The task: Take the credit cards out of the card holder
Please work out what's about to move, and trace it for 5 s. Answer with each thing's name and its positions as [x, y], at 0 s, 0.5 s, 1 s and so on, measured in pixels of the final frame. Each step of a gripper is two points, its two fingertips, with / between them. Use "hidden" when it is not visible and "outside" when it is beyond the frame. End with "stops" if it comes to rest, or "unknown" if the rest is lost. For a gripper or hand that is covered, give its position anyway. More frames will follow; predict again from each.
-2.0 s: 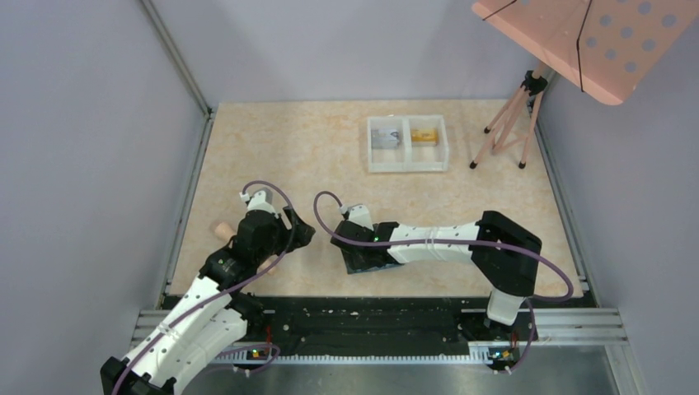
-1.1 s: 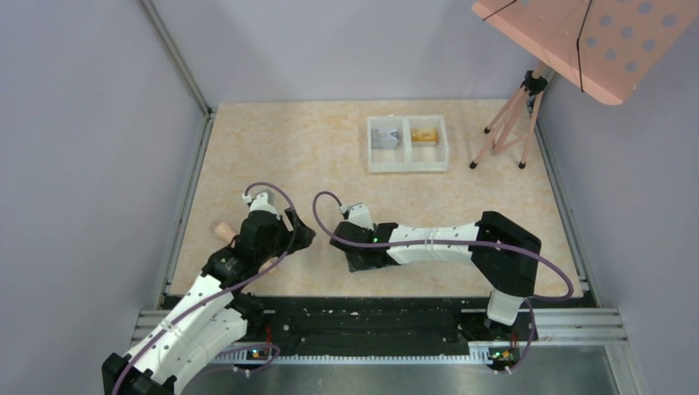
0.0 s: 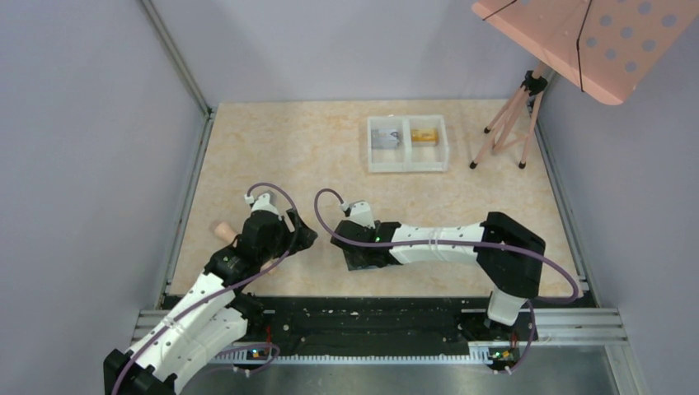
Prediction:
blue card holder: [376, 252] [378, 253] [380, 252] [381, 251] [381, 251] [381, 250] [381, 248] [383, 251] [381, 254] [384, 256] [389, 259]
robot's left gripper: [294, 242]/[315, 234] [295, 243]/[316, 236] [299, 246]/[319, 238] [301, 247]/[321, 239] [311, 256]/[329, 249] [313, 254]/[330, 247] [317, 256]/[333, 249] [337, 247]/[345, 243] [363, 236]/[364, 236] [372, 239]/[373, 239] [381, 241]/[382, 241]
robot's right gripper: [354, 259]/[373, 253] [358, 261]/[372, 256] [361, 260]/[373, 256] [365, 255]/[377, 252] [362, 258]/[380, 252] [365, 258]/[381, 254] [367, 256]/[381, 254] [370, 257]/[382, 257] [372, 258]/[382, 258] [374, 260]/[385, 261] [375, 256]/[390, 256]

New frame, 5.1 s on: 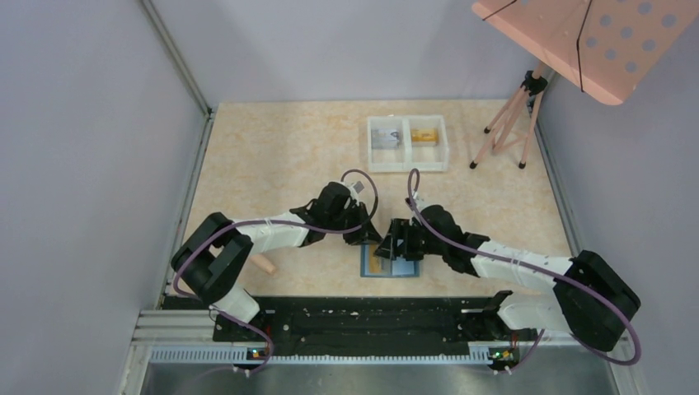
gold credit card: [378, 260] [380, 260] [380, 260] [380, 260] [380, 260] [381, 260] [384, 259] [391, 256] [397, 252] [400, 250] [394, 249]
robot's left gripper: [382, 242]/[383, 241] [397, 241]/[400, 240] [389, 238]/[393, 236] [372, 252]/[375, 251] [370, 255]/[372, 255] [371, 257]/[372, 257] [371, 258]/[372, 258] [371, 258]/[371, 258] [369, 258]/[373, 257] [372, 240]/[385, 239] [381, 242]/[390, 243]
robot's right gripper: [376, 252]/[392, 252] [394, 241]/[413, 241] [396, 244]/[407, 244] [391, 258]/[398, 258] [390, 258]/[394, 258] [388, 257]/[393, 258] [391, 259]/[391, 259] [399, 252]/[399, 252] [410, 250]/[410, 250] [409, 245]/[409, 245] [402, 248]/[402, 248]

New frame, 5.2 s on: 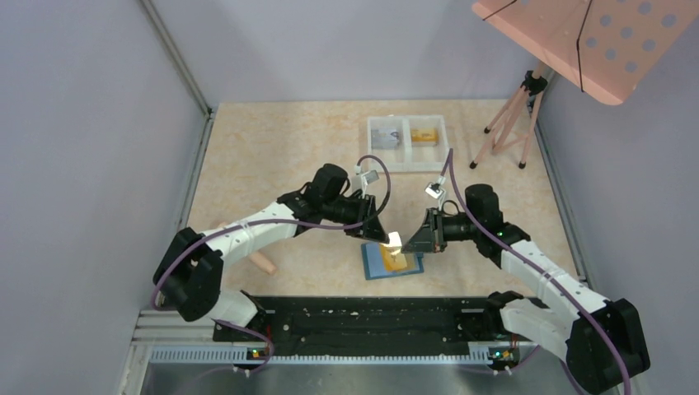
gold credit card: [392, 249] [392, 252] [382, 223] [369, 199] [367, 189] [368, 188] [374, 179] [423, 146] [427, 136] stops
robot's left gripper: [385, 241]/[389, 241] [389, 242]/[389, 242] [372, 213]/[372, 213] [356, 196]/[356, 196] [353, 187]/[353, 187] [355, 189]/[355, 189] [353, 201]/[354, 188] [327, 211]/[342, 198] [303, 207]/[328, 199] [306, 212]/[333, 213] [310, 214]/[336, 217]
robot's right gripper: [402, 250]/[402, 250] [401, 239]/[403, 239] [402, 222]/[406, 226] [387, 214]/[390, 217] [380, 202]/[381, 204] [377, 201]/[378, 202] [384, 191]/[384, 191] [430, 152]/[430, 152] [436, 137]/[436, 137] [430, 133]/[430, 133] [424, 135]/[424, 135]

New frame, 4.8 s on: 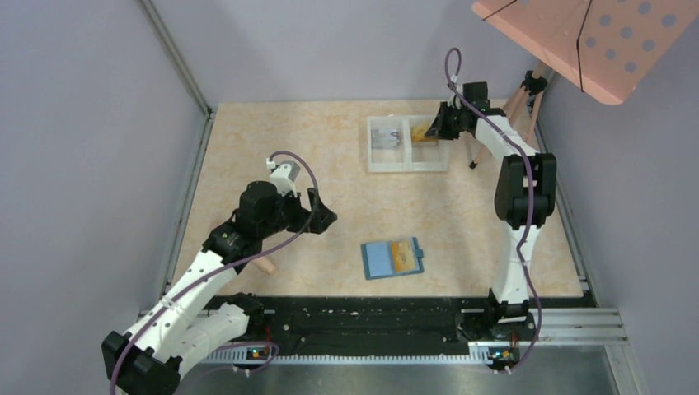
robot's left gripper: [309, 213]/[335, 216] [311, 214]/[337, 217] [313, 213]/[339, 216] [315, 215]/[339, 217] [316, 216]/[341, 218] [316, 218]/[341, 219] [321, 230]/[341, 228] [350, 250]/[366, 247] [375, 255]/[387, 253] [382, 254]/[392, 252] [387, 253]/[395, 251]
robot's right gripper: [425, 135]/[425, 135] [426, 135]/[426, 135] [430, 134]/[431, 134] [432, 131]/[433, 131] [436, 128]/[439, 129] [434, 127]/[438, 128] [416, 150]/[422, 150] [409, 220]/[415, 220] [407, 247]/[412, 248] [409, 256]/[412, 257] [408, 258]/[409, 258]

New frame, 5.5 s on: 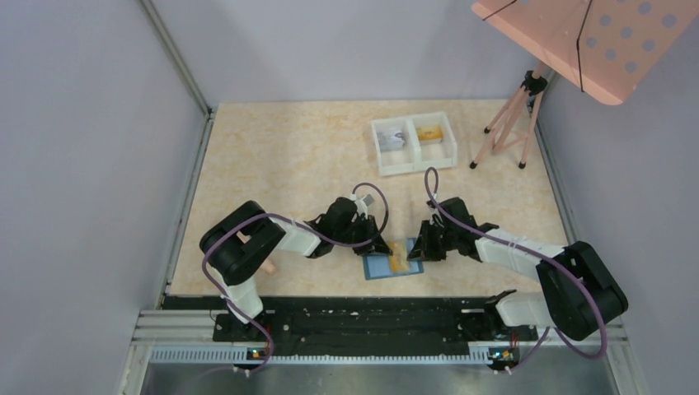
gold credit card: [399, 258] [397, 257] [389, 255] [380, 248] [379, 240] [381, 237] [377, 238] [369, 248] [363, 255] [360, 247] [359, 223]
robot's left gripper: [392, 253]/[393, 253] [391, 253]/[391, 253] [383, 253]/[383, 253] [375, 244]/[375, 244] [374, 235]/[374, 235] [375, 234]/[375, 234] [364, 238]/[370, 236] [337, 224]/[350, 222] [351, 242]/[357, 243] [354, 239]/[354, 239] [352, 217]/[352, 217]
robot's right gripper: [408, 258]/[409, 258] [408, 258]/[409, 258] [408, 258]/[409, 258] [407, 251]/[408, 251] [389, 234]/[396, 237] [386, 238]/[393, 240] [386, 241]/[386, 241] [379, 252]/[379, 252] [372, 257]/[372, 257] [368, 244]/[371, 243] [372, 223]/[376, 225]

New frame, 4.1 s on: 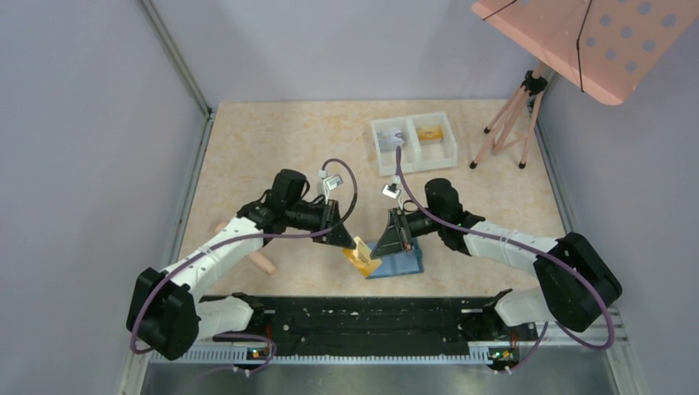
gold credit card: [362, 256] [359, 243] [359, 216] [357, 204] [356, 203] [356, 203] [355, 202] [354, 206] [390, 168] [416, 143] [433, 130]
robot's left gripper: [354, 246]/[356, 246] [353, 233]/[353, 233] [351, 209]/[351, 209] [346, 198]/[346, 198] [345, 200]/[345, 200] [344, 198]/[344, 198] [344, 198]/[344, 198] [342, 205]/[342, 205] [335, 222]/[347, 208] [318, 222]/[338, 214] [312, 223]/[333, 216]
robot's right gripper: [371, 256]/[371, 256] [370, 235]/[374, 234] [372, 221]/[376, 223] [373, 215]/[376, 217] [373, 211]/[374, 213] [373, 215]/[375, 218] [372, 212]/[373, 214] [370, 211]/[370, 211] [404, 171]/[404, 171] [437, 136]/[437, 136] [440, 126]/[440, 126]

